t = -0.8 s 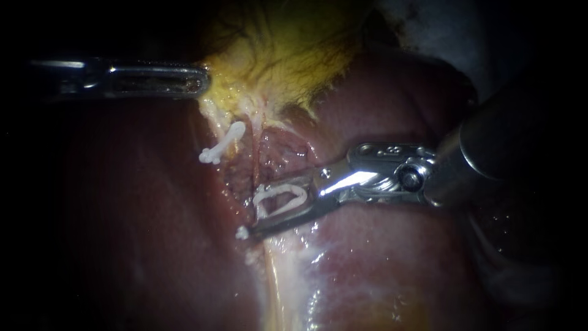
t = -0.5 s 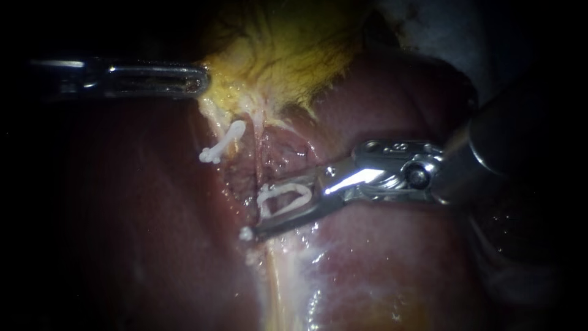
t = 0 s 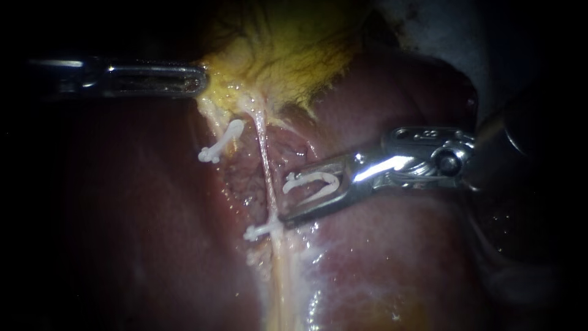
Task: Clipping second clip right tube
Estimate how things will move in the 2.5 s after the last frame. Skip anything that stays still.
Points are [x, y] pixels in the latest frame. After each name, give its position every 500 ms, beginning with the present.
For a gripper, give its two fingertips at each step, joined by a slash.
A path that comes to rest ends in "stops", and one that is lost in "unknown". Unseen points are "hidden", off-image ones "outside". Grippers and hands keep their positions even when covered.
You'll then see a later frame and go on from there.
white surgical clip: [311, 186] [290, 193] [271, 197] [264, 201] [259, 204] [256, 206]
right gripper: [287, 178]/[280, 221] [264, 187]/[253, 234] [240, 196]/[245, 232] [231, 204]/[239, 234] [225, 211]/[231, 232] [221, 216]/[225, 228]

